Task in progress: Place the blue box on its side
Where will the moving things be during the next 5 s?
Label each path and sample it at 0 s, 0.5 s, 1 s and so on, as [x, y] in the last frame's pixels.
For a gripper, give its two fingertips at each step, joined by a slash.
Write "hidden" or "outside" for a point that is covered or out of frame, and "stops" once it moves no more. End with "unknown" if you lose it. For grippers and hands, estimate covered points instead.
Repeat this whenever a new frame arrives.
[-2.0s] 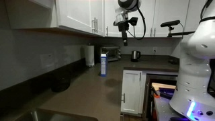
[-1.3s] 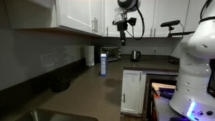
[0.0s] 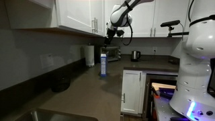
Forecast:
gripper: [109, 45]/[105, 47] [106, 46]/[102, 49] [106, 48]/[102, 50] [107, 49]/[102, 53] [105, 49]/[100, 52] [105, 47]/[100, 51] [107, 47]/[103, 51] [111, 47]/[108, 51] [110, 49]/[106, 52] [108, 49]/[105, 52] [108, 46]/[105, 49]

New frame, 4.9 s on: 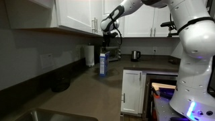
blue box: [104, 64] [104, 64] [104, 64] [105, 63] [106, 63] [106, 62] [107, 63] [107, 65] [105, 64] [105, 60] [106, 60]
gripper: [108, 47]/[105, 50] [109, 48]/[106, 51] [110, 51]/[107, 54] [110, 54]/[108, 57] [109, 56]/[108, 56] [109, 53]/[109, 53] [110, 51]/[110, 51] [110, 53]/[110, 53] [107, 51]/[107, 51] [107, 46]/[107, 46] [109, 46]/[109, 47]

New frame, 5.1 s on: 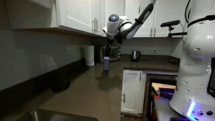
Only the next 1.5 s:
blue box: [107, 60] [108, 64] [109, 67] [110, 70]
gripper: [109, 47]/[109, 47] [111, 52]/[111, 52] [110, 58]/[110, 58] [114, 63]/[114, 67]

